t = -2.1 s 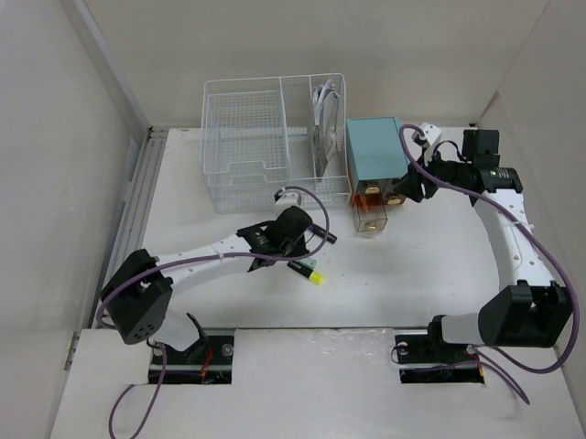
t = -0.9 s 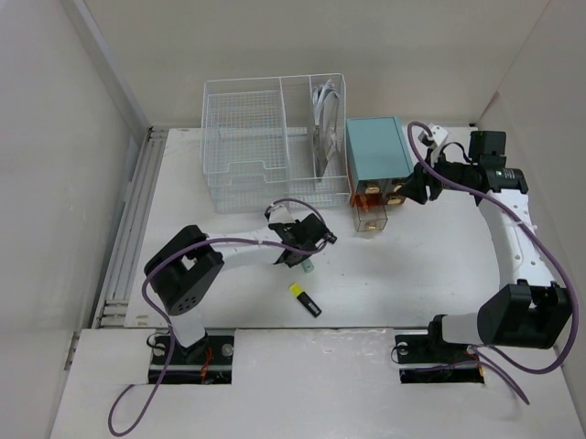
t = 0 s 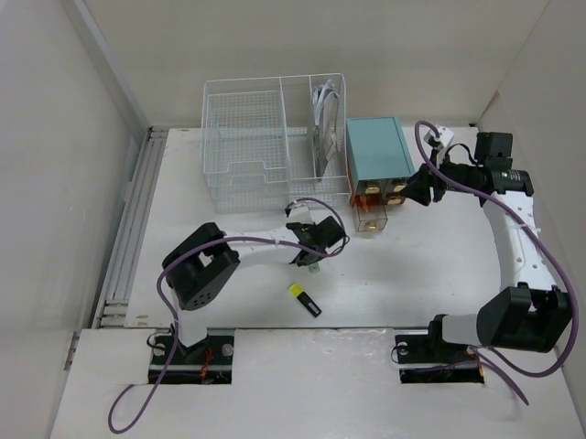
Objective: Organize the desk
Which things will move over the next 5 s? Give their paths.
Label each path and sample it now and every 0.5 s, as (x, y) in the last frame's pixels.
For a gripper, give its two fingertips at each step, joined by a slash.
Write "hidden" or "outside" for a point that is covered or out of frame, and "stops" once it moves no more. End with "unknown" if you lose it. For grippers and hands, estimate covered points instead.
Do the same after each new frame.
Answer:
small pale green item: (312, 265) (311, 268) (323, 256) (343, 236) hidden hidden hidden hidden hidden hidden hidden
robot's left gripper: (306, 258)/(315, 255) (307, 262)/(314, 260) (318, 251)/(326, 251) (349, 217)/(357, 218) (364, 199)/(371, 200) (366, 193)/(374, 195) (368, 194)/(376, 195) (361, 206)/(368, 207) (361, 200)/(373, 201) (363, 218)/(365, 218) (370, 241)/(371, 242)
robot's right gripper: (400, 191)/(407, 182) (400, 192)/(407, 182) (406, 191)/(413, 182) (416, 188)/(424, 180) (419, 188)/(428, 179) stops

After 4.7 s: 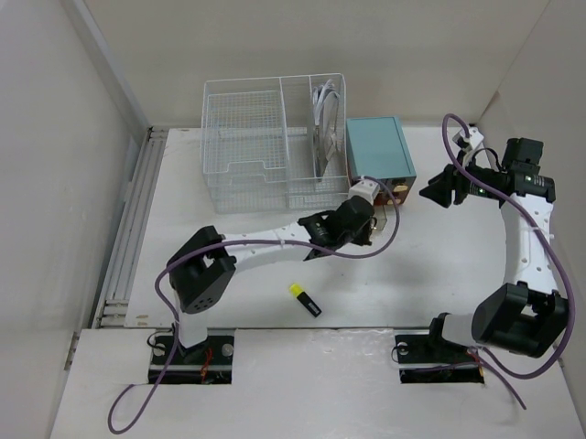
clear drawer with gold handle: (370, 216) (369, 210) hidden hidden (367, 199) stops
robot's left gripper: (369, 230)/(371, 230) (366, 241)/(368, 241) (358, 217)/(360, 217) (356, 204)/(358, 204) (350, 229)/(365, 233) (344, 253)/(345, 254) (296, 262)/(298, 265) (296, 266)/(298, 268) stops
robot's right gripper: (420, 191)/(428, 182) (422, 191)/(430, 182) (422, 191)/(430, 183) (423, 192)/(431, 184) (418, 199)/(435, 183) (406, 214)/(419, 210) (392, 203)/(402, 208) (386, 201)/(397, 209) (386, 198)/(396, 207) (386, 197)/(394, 206) (388, 197)/(393, 203)

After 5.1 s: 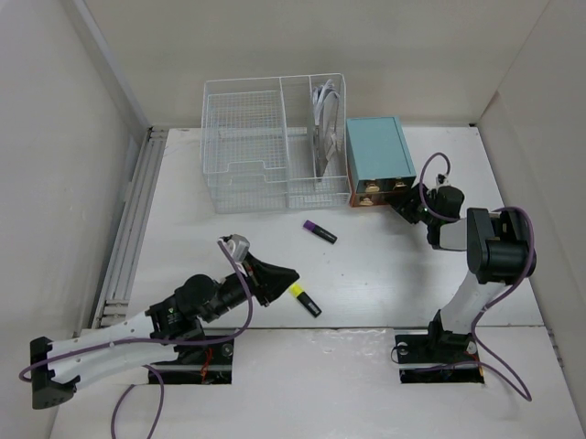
purple highlighter: (320, 231) (320, 231) (320, 231) (320, 231) (320, 231) (320, 231) (319, 232) (319, 234) hidden (408, 209) (403, 209)
clear drawer with gold handle: (394, 198) (397, 210) (397, 215) stops
robot's left gripper: (295, 270)/(298, 273) (294, 270)/(296, 273) (296, 272)/(298, 275) (301, 275)/(303, 276) (281, 283)/(287, 284) (275, 291)/(285, 292) (283, 286)/(291, 288) (303, 276)/(309, 279) (300, 271)/(306, 276) stops
robot's right gripper: (388, 198)/(394, 203) (394, 216)/(399, 221) (393, 226)/(404, 234) (363, 212)/(364, 211) (323, 231)/(331, 215) (318, 237)/(325, 219) (320, 237)/(323, 229) (321, 225)/(323, 218) (386, 193)/(391, 187) (404, 210)/(409, 204) (400, 207)/(405, 201)

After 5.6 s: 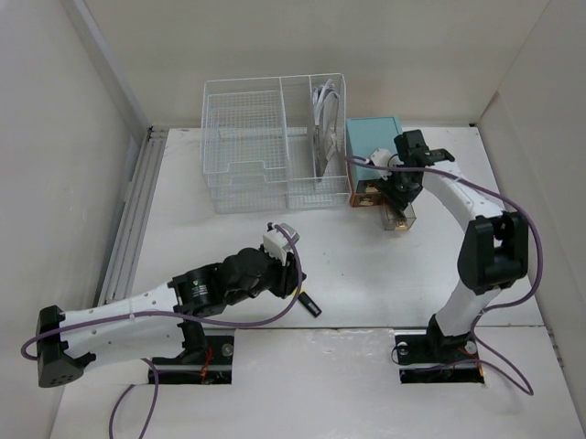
yellow highlighter: (305, 300) (305, 300) (305, 300) (305, 300) (306, 300) (310, 297) (322, 272) (350, 233) (375, 222) (400, 211) (398, 208)
robot's left gripper: (299, 270)/(305, 274) (296, 270)/(301, 275) (272, 260)/(276, 265) (276, 262)/(280, 268) (273, 263)/(276, 268) (269, 264)/(272, 270) (269, 264)/(272, 271) (270, 265)/(273, 272) stops
robot's right gripper: (398, 207)/(406, 197) (340, 264)/(340, 258) (312, 281)/(313, 270) (296, 287)/(306, 271) (293, 293)/(303, 278) (296, 288)/(303, 280) (298, 279)/(303, 272) (341, 210)/(347, 204) (373, 195)/(376, 189) (383, 207)/(384, 200) (382, 205)/(382, 198)

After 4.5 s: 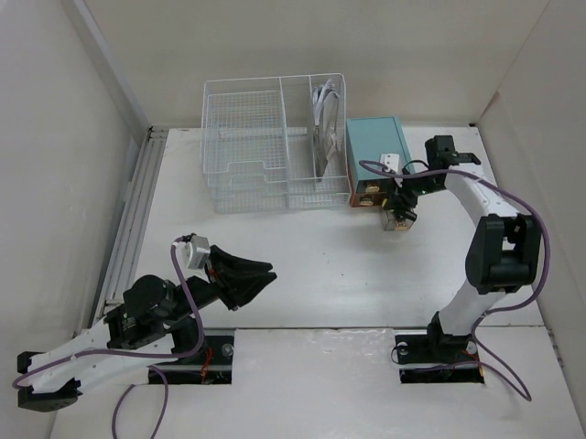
clear drawer with gold handle: (397, 215) (397, 215) (398, 217) (399, 219) (399, 219) (396, 219) (395, 212) (395, 205) stops
robot's left gripper: (272, 265)/(276, 272) (274, 266)/(278, 273) (275, 267)/(279, 274) (276, 267)/(280, 274) (276, 267)/(280, 275) (279, 268)/(283, 276) (278, 268)/(281, 276) (277, 268)/(281, 276) (276, 270)/(279, 278) (277, 270)/(280, 278) (282, 271)/(285, 279)
robot's right gripper: (384, 207)/(384, 200) (382, 206)/(381, 199) (382, 211)/(381, 204) (387, 212)/(386, 199) (395, 227)/(395, 227) (406, 231)/(406, 231) (402, 226)/(402, 226) (404, 201)/(404, 201) (430, 185)/(430, 185) (408, 216)/(408, 216) (399, 208)/(399, 208)

